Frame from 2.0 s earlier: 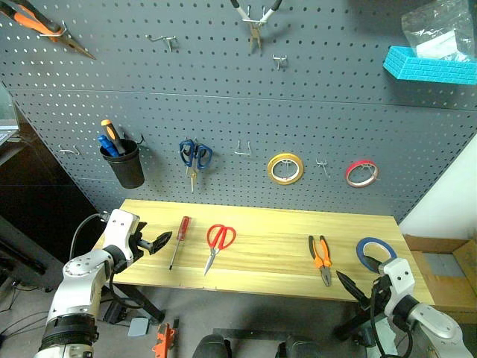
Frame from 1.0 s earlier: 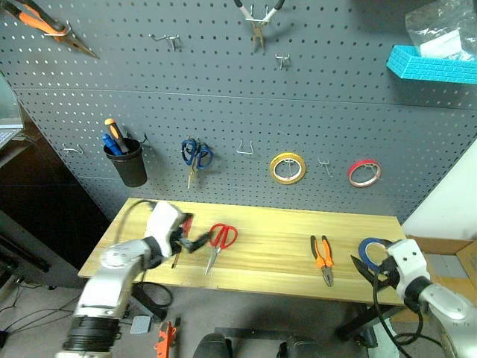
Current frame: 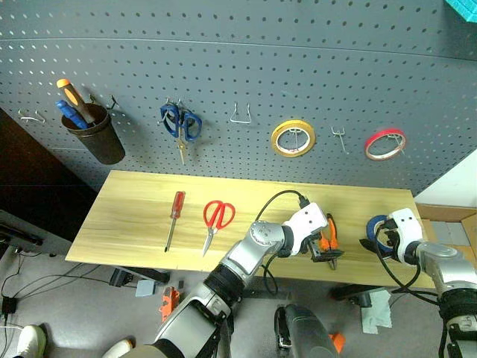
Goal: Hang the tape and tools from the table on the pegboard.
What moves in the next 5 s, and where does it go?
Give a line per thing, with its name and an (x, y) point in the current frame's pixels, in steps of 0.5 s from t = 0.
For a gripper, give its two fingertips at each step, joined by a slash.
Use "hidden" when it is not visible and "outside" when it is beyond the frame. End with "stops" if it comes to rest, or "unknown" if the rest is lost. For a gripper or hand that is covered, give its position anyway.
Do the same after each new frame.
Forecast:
blue tape roll: (385, 234) (384, 229) (380, 224) (369, 206) (337, 163) (326, 161) (321, 165) (317, 162) (332, 154) (332, 146) (333, 147)
orange and black pliers: (329, 240) (329, 238) (328, 237) (322, 239) (320, 249) (319, 250) (318, 249) (316, 246) (325, 243) (325, 238) (307, 221)
red-handled scissors: (216, 223) (216, 221) (215, 221) (212, 228) (214, 237) (215, 238) (214, 237) (211, 236) (215, 228) (215, 222) (215, 223)
red-handled screwdriver: (175, 218) (175, 215) (173, 216) (170, 224) (174, 232) (175, 233) (174, 234) (171, 234) (174, 224) (173, 219) (173, 219)
left gripper: (326, 226)/(344, 253) (319, 224)/(336, 252) (315, 216)/(331, 244) (291, 207)/(309, 233) (269, 181)/(293, 200) (279, 171)/(304, 189) (281, 190)/(306, 207) (275, 221)/(298, 239) (262, 235)/(285, 254) (256, 239)/(279, 258) (250, 230)/(275, 247)
right gripper: (359, 240)/(382, 226) (364, 235)/(380, 224) (366, 231)/(373, 225) (348, 223)/(356, 216) (317, 185)/(325, 177) (310, 180)/(318, 173) (310, 198)/(322, 190) (311, 233)/(335, 223) (314, 221)/(338, 218) (312, 225)/(331, 222) (293, 211)/(313, 205)

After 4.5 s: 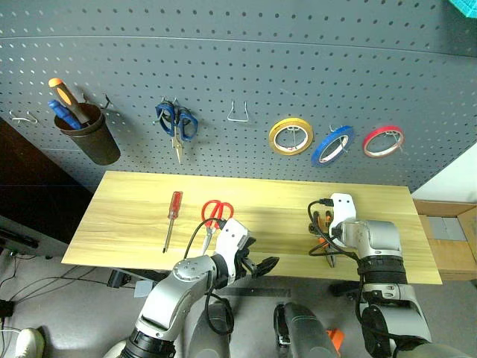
blue tape roll: (332, 146) (333, 147) (333, 148) (335, 152) (336, 152) (338, 152) (341, 151) (345, 152) (345, 151) (343, 148) (346, 147)
orange and black pliers: (325, 238) (307, 221) (289, 204) (265, 154) (256, 106) (250, 72) (250, 61) (259, 98) (262, 109) (259, 106) (261, 105)
left gripper: (256, 239)/(279, 258) (250, 230)/(275, 247) (244, 220)/(270, 236) (232, 193)/(259, 206) (229, 167)/(258, 178) (227, 152)/(256, 162) (224, 157)/(253, 167) (221, 159)/(251, 170) (211, 192)/(241, 196) (194, 226)/(219, 235) (203, 228)/(227, 233)
right gripper: (312, 225)/(331, 222) (293, 211)/(313, 205) (274, 197)/(294, 188) (249, 149)/(273, 139) (239, 101)/(263, 93) (233, 67)/(258, 61) (232, 52)/(261, 49) (244, 92)/(270, 89) (260, 133)/(295, 116) (262, 272)/(276, 236) (252, 276)/(265, 236)

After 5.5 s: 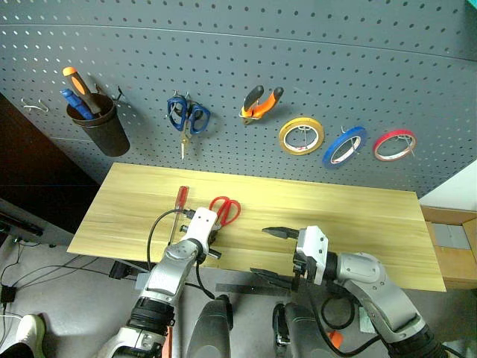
blue tape roll: (344, 147) (343, 152) (341, 158) (338, 158) (336, 160) (337, 160) (337, 160) (340, 157) (345, 150) (349, 143) (350, 143)
orange and black pliers: (259, 105) (261, 110) (262, 117) (260, 119) (261, 120) (262, 121) (260, 121) (262, 116) (263, 106) (262, 98) (262, 98)
red-handled scissors: (220, 219) (204, 185) (184, 145) (194, 155) (190, 147) (196, 146) (194, 137) (195, 134) (190, 125) (186, 117) (182, 115)
red-handled screwdriver: (178, 213) (179, 216) (181, 220) (184, 221) (184, 222) (183, 223) (182, 222) (181, 219) (179, 213) (176, 208) (175, 213)
left gripper: (211, 228)/(218, 230) (196, 199)/(202, 200) (179, 164)/(185, 166) (189, 174)/(195, 175) (184, 167)/(190, 168) (187, 164)/(199, 166) (176, 180)/(207, 185) (170, 210)/(200, 214) (168, 202)/(190, 205) (176, 200)/(184, 201) (174, 210)/(181, 211)
right gripper: (250, 269)/(262, 230) (239, 235)/(257, 197) (228, 195)/(253, 157) (230, 193)/(257, 156) (230, 192)/(256, 155) (230, 190)/(258, 154) (228, 208)/(252, 172) (213, 230)/(234, 195) (196, 222)/(218, 189) (200, 221)/(222, 190) (204, 207)/(228, 177)

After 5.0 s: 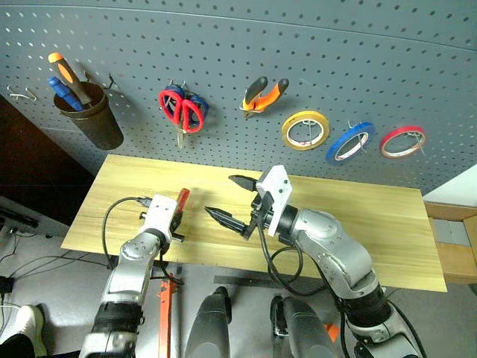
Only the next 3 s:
blue tape roll: (350, 143) (355, 148) (352, 148) (349, 148) (344, 148) (348, 150) (344, 152)
orange and black pliers: (262, 98) (273, 101) (270, 101) (266, 102) (262, 102) (267, 103) (265, 107)
red-handled scissors: (182, 115) (196, 115) (193, 117) (190, 119) (187, 121) (193, 119) (192, 123)
red-handled screwdriver: (175, 213) (129, 110) (117, 100) (105, 90) (100, 100) (112, 110) (116, 112)
left gripper: (174, 210)/(181, 211) (125, 114)/(133, 115) (114, 104)/(122, 105) (102, 94)/(111, 94) (96, 100)/(105, 100) (80, 101)/(131, 108) (85, 105)/(142, 114)
right gripper: (204, 207)/(228, 177) (181, 175)/(212, 145) (181, 161)/(212, 132) (181, 148)/(213, 119) (183, 142)/(216, 114) (186, 145)/(218, 116) (209, 163)/(238, 133)

